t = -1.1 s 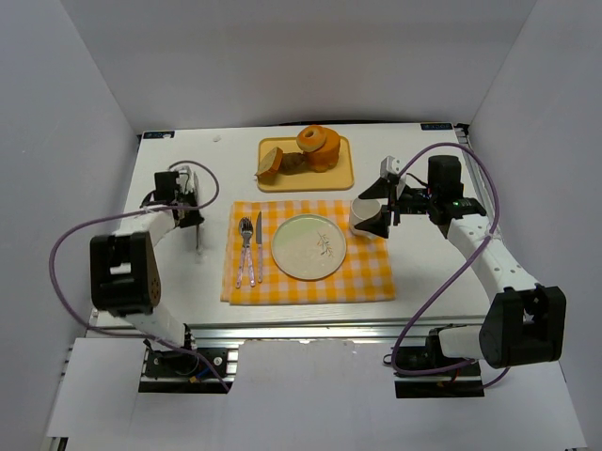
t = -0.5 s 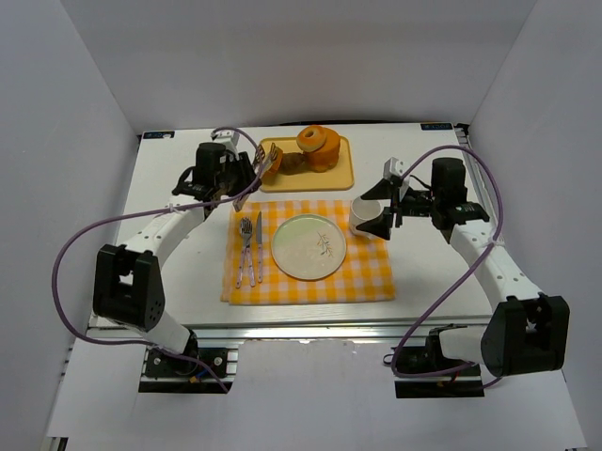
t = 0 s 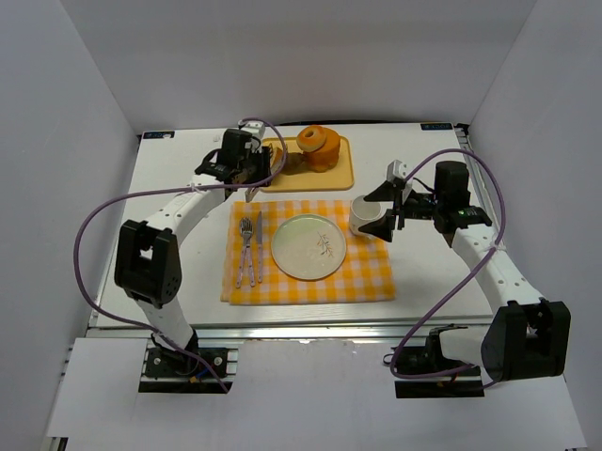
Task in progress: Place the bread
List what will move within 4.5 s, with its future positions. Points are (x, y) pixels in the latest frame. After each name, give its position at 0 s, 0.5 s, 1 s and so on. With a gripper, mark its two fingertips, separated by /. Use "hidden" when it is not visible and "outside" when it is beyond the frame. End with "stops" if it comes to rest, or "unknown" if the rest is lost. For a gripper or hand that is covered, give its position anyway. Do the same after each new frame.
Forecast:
slice of bread: (270, 163) (271, 163) (271, 160) (275, 165) (303, 220) (314, 238) (318, 253) stops
metal tongs: (261, 173) (263, 176) (262, 175) (261, 182) (270, 241) (279, 258) (279, 258) (279, 252) (199, 215) (195, 227)
robot's left gripper: (257, 178)/(271, 179) (256, 183)/(270, 186) (256, 185)/(264, 188) (254, 180)/(261, 181) (266, 245)/(272, 248) (272, 260)/(286, 268) (276, 264)/(289, 272) (274, 251)/(277, 252) (190, 224)/(205, 222) (179, 236)/(202, 233)

